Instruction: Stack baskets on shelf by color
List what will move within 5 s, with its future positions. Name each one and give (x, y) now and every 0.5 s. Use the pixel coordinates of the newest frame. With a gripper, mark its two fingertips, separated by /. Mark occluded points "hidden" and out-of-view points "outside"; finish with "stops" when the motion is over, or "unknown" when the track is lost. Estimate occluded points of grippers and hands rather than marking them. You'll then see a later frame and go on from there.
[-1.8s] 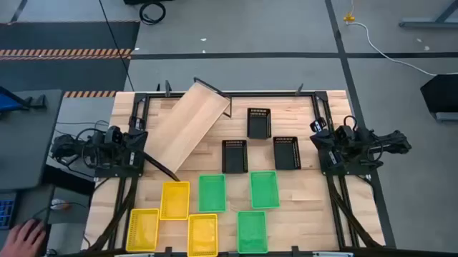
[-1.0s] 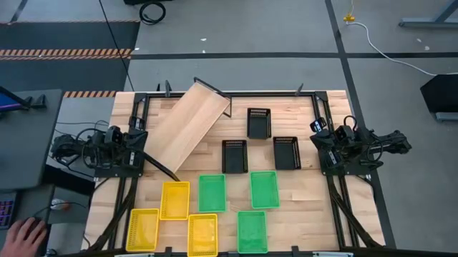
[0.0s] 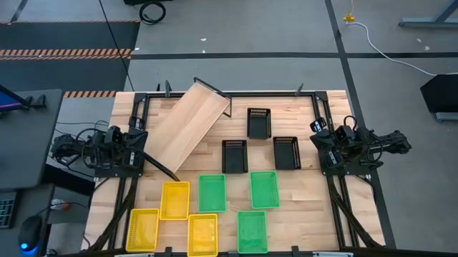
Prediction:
robot's left gripper: (148, 132)/(147, 135) (148, 133)/(147, 134) (148, 133)/(147, 134) (148, 133)/(147, 134) (146, 131)/(146, 133) (153, 112)/(153, 114) (152, 96)/(152, 97) (143, 85)/(143, 87) (166, 91)/(166, 92) (187, 111)/(192, 117) (183, 114)/(189, 120)
robot's right gripper: (310, 136)/(310, 136) (310, 136)/(310, 136) (310, 136)/(310, 136) (311, 136)/(310, 135) (311, 130)/(311, 129) (298, 110)/(298, 109) (266, 104)/(267, 103) (255, 102)/(255, 102) (244, 102)/(244, 101) (264, 118)/(271, 116) (257, 142)/(261, 135)

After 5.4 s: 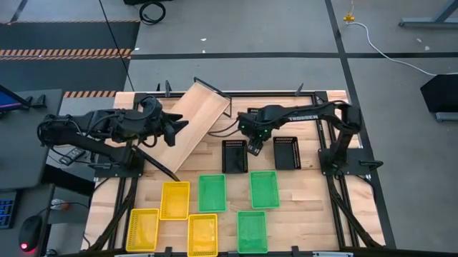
black plastic basket: (259, 123) (258, 116) (257, 115) (256, 114) (254, 111) (254, 111) (259, 113) (256, 99) (242, 93) (223, 98) (205, 104)
robot's right gripper: (255, 145)/(259, 138) (260, 143)/(262, 138) (256, 130)/(258, 122) (260, 139)/(262, 128) (255, 131)/(258, 121) (254, 132)/(257, 122) (261, 133)/(261, 132) (260, 117)/(260, 117) (243, 105)/(243, 105) (222, 120)/(222, 120) (215, 121)/(215, 121)

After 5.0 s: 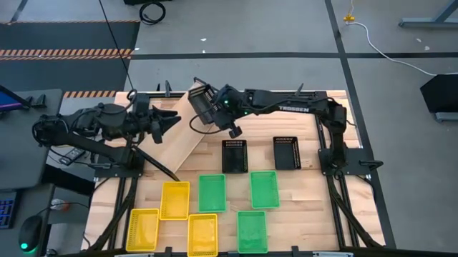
robot's left gripper: (178, 113)/(182, 117) (179, 113)/(182, 118) (178, 115)/(181, 120) (178, 109)/(184, 114) (182, 96)/(189, 99) (183, 90)/(190, 93) (185, 96)/(192, 100) (186, 89)/(192, 95) (189, 89)/(191, 91) stops
robot's right gripper: (215, 121)/(215, 121) (211, 120)/(209, 113) (214, 109)/(214, 101) (229, 109)/(232, 101) (254, 110)/(258, 104) (260, 110)/(263, 103) stops

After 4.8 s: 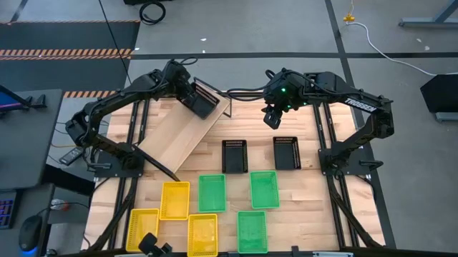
robot's left gripper: (188, 87)/(190, 88) (188, 88)/(189, 89) (188, 88)/(190, 89) (188, 84)/(193, 86) (195, 89)/(200, 95) (204, 137)/(206, 146) (198, 165)/(198, 175) (214, 193)/(214, 203) (216, 203)/(217, 212) stops
robot's right gripper: (262, 111)/(265, 104) (262, 110)/(266, 103) (262, 110)/(266, 103) (262, 110)/(266, 103) (263, 110)/(266, 103) (262, 127)/(265, 121) (270, 150)/(273, 143) (285, 176)/(286, 167) (292, 185)/(293, 177) stops

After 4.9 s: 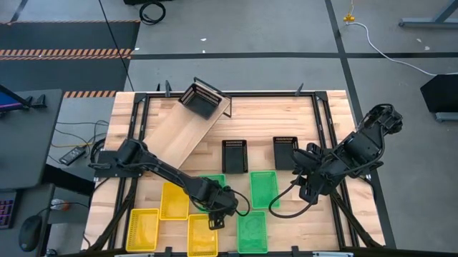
green plastic basket: (212, 193) (210, 188) (213, 177) (205, 153) (200, 137) (190, 140) (181, 143) (174, 144) (178, 134) (182, 125) (182, 124)
robot's left gripper: (218, 205)/(219, 214) (223, 205)/(223, 205) (227, 189)/(227, 189) (221, 163)/(222, 163) (222, 144)/(222, 144) (212, 142)/(213, 142) (196, 149)/(197, 149) (193, 147)/(193, 148) (194, 134)/(195, 134) (201, 126)/(202, 126) (199, 127)/(200, 128)
robot's right gripper: (292, 183)/(294, 174) (292, 183)/(293, 174) (291, 182)/(293, 173) (291, 181)/(293, 172) (287, 168)/(289, 159) (288, 159)/(288, 150) (291, 151)/(291, 141) (290, 145)/(291, 136) (289, 142)/(290, 133) stops

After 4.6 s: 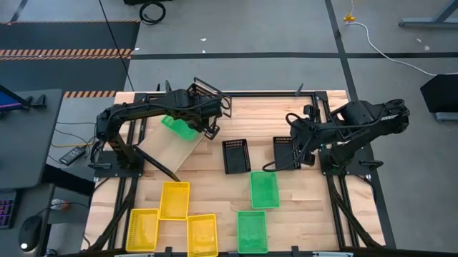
robot's left gripper: (201, 125)/(202, 126) (199, 127)/(200, 128) (200, 128)/(202, 130) (197, 128)/(201, 130) (200, 123)/(206, 126) (201, 152)/(207, 158) (187, 196)/(191, 205) (181, 223)/(185, 233) (178, 234)/(179, 246) (178, 237)/(179, 248) (178, 241)/(179, 252)
robot's right gripper: (290, 142)/(291, 133) (289, 141)/(291, 132) (289, 139)/(290, 130) (289, 139)/(290, 130) (290, 138)/(292, 129) (292, 137)/(293, 128) (289, 147)/(288, 138) (293, 159)/(291, 150) stops

